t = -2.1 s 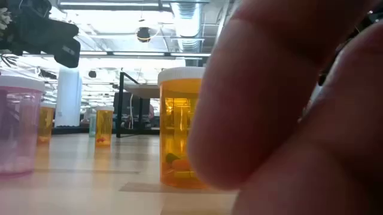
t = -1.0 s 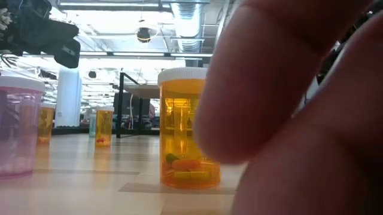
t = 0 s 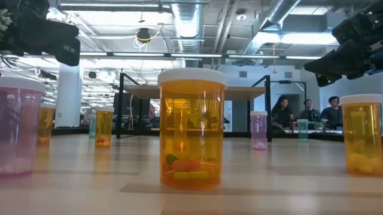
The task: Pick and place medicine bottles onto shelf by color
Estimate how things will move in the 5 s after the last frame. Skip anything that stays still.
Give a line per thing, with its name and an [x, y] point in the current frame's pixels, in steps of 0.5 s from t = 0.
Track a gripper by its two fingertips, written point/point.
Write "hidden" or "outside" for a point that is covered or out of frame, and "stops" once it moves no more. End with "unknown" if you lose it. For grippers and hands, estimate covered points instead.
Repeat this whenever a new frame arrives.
robot's left gripper: [76, 33]/[76, 33] [76, 33]/[76, 33] [76, 33]/[76, 33] [86, 35]/[86, 35] [87, 33]/[87, 33] [87, 25]/[87, 25] [87, 26]/[87, 26] [88, 23]/[88, 23] [89, 17]/[89, 17] [88, 9]/[88, 9] [88, 9]/[88, 9]
robot's right gripper: [305, 70]/[304, 71] [305, 70]/[304, 71] [305, 70]/[304, 71] [304, 63]/[302, 64] [302, 33]/[301, 34] [296, 29]/[296, 30] [294, 33]/[293, 35] [290, 35]/[290, 37] [284, 43]/[284, 45] [282, 47]/[283, 57] [283, 66]/[287, 74]

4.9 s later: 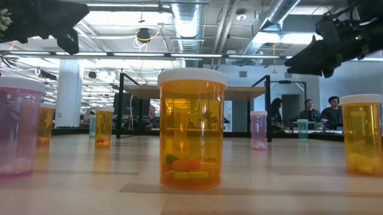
teal pill bottle: [303, 130] [303, 130] [303, 130] [303, 130] [303, 130] [303, 129] [301, 125] [287, 98] [263, 52] [243, 68] [242, 79]
robot's left gripper: [89, 10]/[89, 10] [88, 10]/[88, 10] [90, 11]/[90, 11] [91, 12]/[91, 12] [91, 13]/[91, 13] [91, 14]/[91, 14] [91, 15]/[91, 15] [91, 15]/[91, 15] [91, 17]/[91, 17] [91, 20]/[91, 20] [91, 20]/[91, 20]
robot's right gripper: [283, 65]/[286, 72] [286, 76]/[292, 84] [290, 93]/[301, 98] [295, 115]/[308, 117] [294, 122]/[306, 123] [296, 125]/[303, 126] [293, 121]/[299, 121] [283, 83]/[288, 85] [257, 46]/[262, 49] [238, 64]/[243, 65] [237, 81]/[242, 82]

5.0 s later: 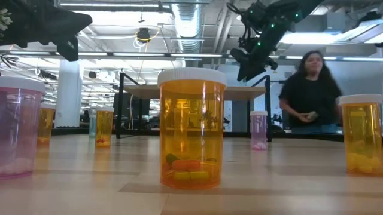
robot's right gripper: [237, 81]/[242, 82] [235, 81]/[244, 83] [241, 60]/[250, 63] [232, 27]/[238, 34] [232, 20]/[232, 32] [229, 39]/[228, 50] [247, 55]/[244, 65] [246, 100]/[247, 102] [253, 106]/[254, 109] [253, 121]/[254, 121] [253, 120]/[254, 121]

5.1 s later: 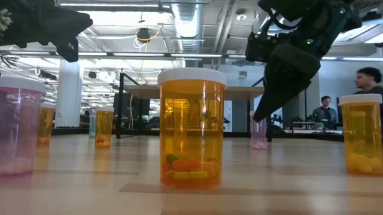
pink pill bottle: [259, 130] [246, 104] [233, 77] [225, 51] [226, 39] [230, 49] [238, 62] [243, 77] [244, 80] stops
robot's right gripper: [253, 120]/[254, 121] [251, 113]/[251, 114] [228, 73]/[228, 76] [224, 33]/[224, 38] [225, 29]/[227, 33] [226, 41]/[229, 46] [238, 55]/[241, 57] [241, 73]/[245, 75] [241, 73]/[246, 76] [248, 49]/[253, 54] [261, 25]/[261, 35]

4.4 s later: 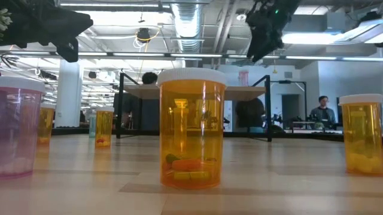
teal pill bottle: hidden hidden hidden hidden hidden hidden hidden hidden hidden [346, 124] [311, 95]
robot's right gripper: [246, 57]/[252, 62] [257, 27]/[259, 36] [280, 40]/[278, 51] [315, 73]/[311, 83] [340, 89]/[337, 96] [344, 108]/[342, 112] [352, 114]/[350, 117] [356, 119]/[354, 121] [360, 127]/[358, 127] [357, 126]/[355, 127] [307, 91]/[307, 94]

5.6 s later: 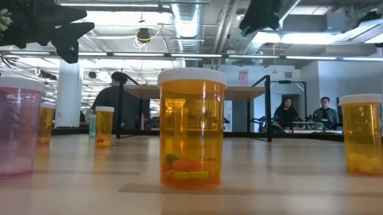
teal pill bottle: [241, 38] [231, 54] [224, 68] [223, 76] [224, 77] [225, 77] [223, 79] stops
robot's right gripper: [239, 29]/[241, 35] [222, 44]/[225, 47] [223, 68]/[227, 70] [223, 72]/[228, 74] [222, 72]/[226, 74] [224, 72]/[228, 75] [222, 75]/[227, 77] [222, 81]/[227, 83] [222, 79]/[229, 82] [222, 55]/[229, 60] [226, 19]/[231, 25]

